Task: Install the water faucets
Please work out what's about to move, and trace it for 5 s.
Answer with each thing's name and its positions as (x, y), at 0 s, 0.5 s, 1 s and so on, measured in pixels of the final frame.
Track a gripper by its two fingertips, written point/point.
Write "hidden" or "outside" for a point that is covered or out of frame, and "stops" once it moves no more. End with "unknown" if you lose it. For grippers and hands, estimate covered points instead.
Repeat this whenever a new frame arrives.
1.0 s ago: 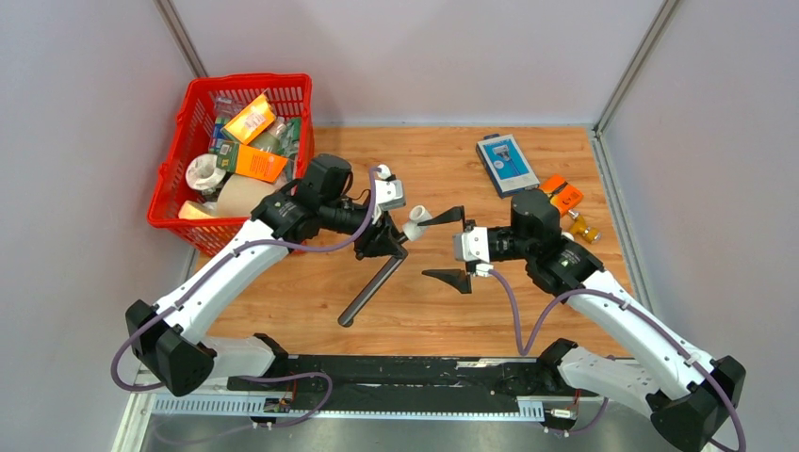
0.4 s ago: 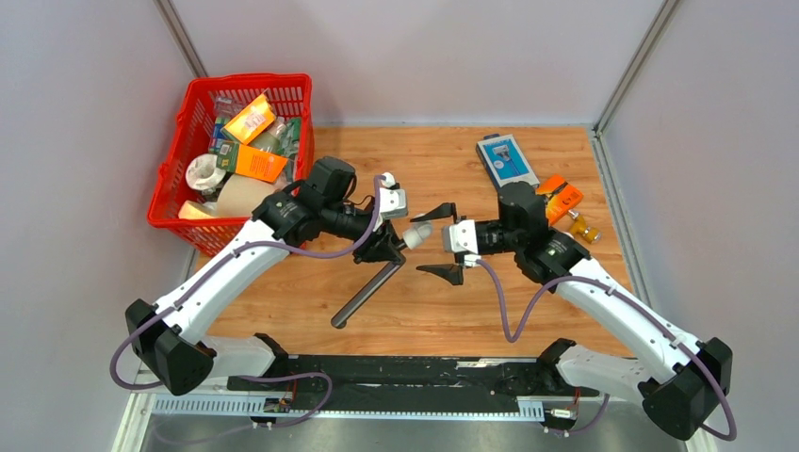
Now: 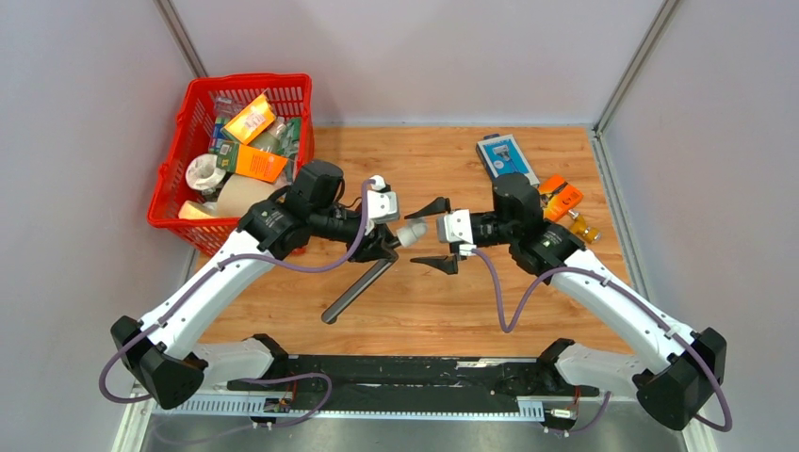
dark metal faucet with white elbow fitting: (376, 267) (382, 261) (384, 242) (382, 231) (381, 226) (397, 252) (397, 252) (381, 239) (373, 223) (369, 224) (388, 231)
robot's left gripper: (396, 244)/(397, 257) (404, 242)/(404, 255) (391, 223)/(396, 236) (383, 217)/(390, 228) (383, 209)/(390, 221) (403, 234)/(406, 246) (402, 233)/(405, 245) (386, 229)/(393, 241) (375, 211)/(384, 222) (373, 197)/(383, 205) (387, 201)/(396, 208)
robot's right gripper: (411, 258)/(406, 219) (412, 260)/(408, 230) (404, 247)/(406, 232) (392, 230)/(401, 225) (417, 231)/(433, 195) (427, 253)/(432, 208) (410, 240)/(412, 222) (395, 236)/(401, 223) (411, 200)/(427, 190) (491, 199)/(532, 190) (556, 207)/(600, 215)

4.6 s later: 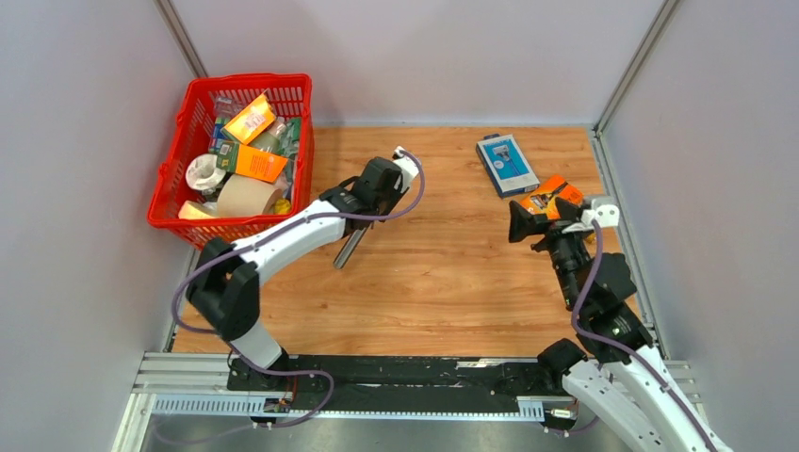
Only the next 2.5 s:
dark metal faucet with white elbow fitting: (368, 225) (396, 234) (415, 247) (424, 257) stops
robot's left gripper: (374, 196)/(383, 203) (398, 206)/(406, 213) (432, 227)/(449, 242) (449, 213)/(468, 225) (359, 168)/(385, 175) (270, 173)/(303, 177)
robot's right gripper: (511, 202)/(554, 198) (562, 210)/(605, 221) (572, 214)/(615, 227) (570, 219)/(615, 226) (583, 220)/(628, 230) (601, 219)/(648, 235)

